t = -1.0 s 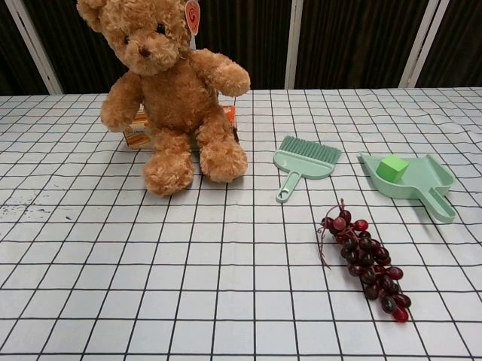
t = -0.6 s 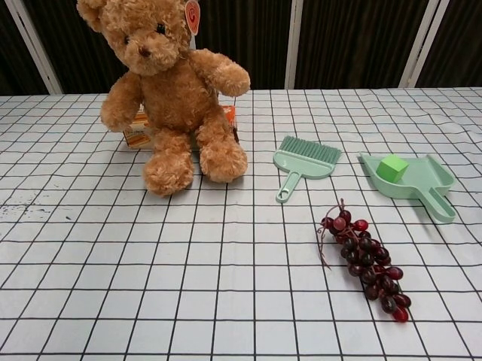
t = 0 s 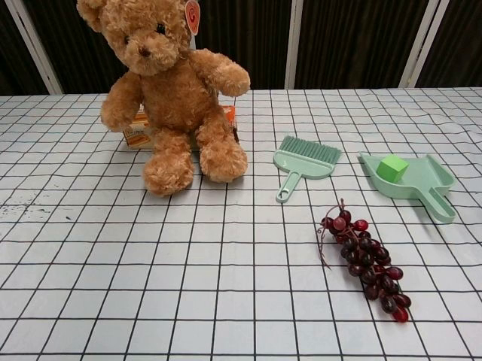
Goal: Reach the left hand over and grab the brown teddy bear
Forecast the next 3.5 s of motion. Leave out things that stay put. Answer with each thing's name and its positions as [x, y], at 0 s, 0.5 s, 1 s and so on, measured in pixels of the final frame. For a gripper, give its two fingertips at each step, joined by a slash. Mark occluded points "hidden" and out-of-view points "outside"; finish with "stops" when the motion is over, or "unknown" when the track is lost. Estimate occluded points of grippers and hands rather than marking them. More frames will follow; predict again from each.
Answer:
brown teddy bear: [172, 92] [172, 92] [172, 92] [172, 92] [176, 92] [176, 92] [180, 91] [185, 91]
gripper with orange fingertips: outside [46, 117]/[41, 59] [111, 111]/[105, 83] [127, 117]/[115, 94] [129, 113]/[119, 95] [126, 109]/[116, 91] [129, 107]/[119, 90] [133, 104]/[123, 87]

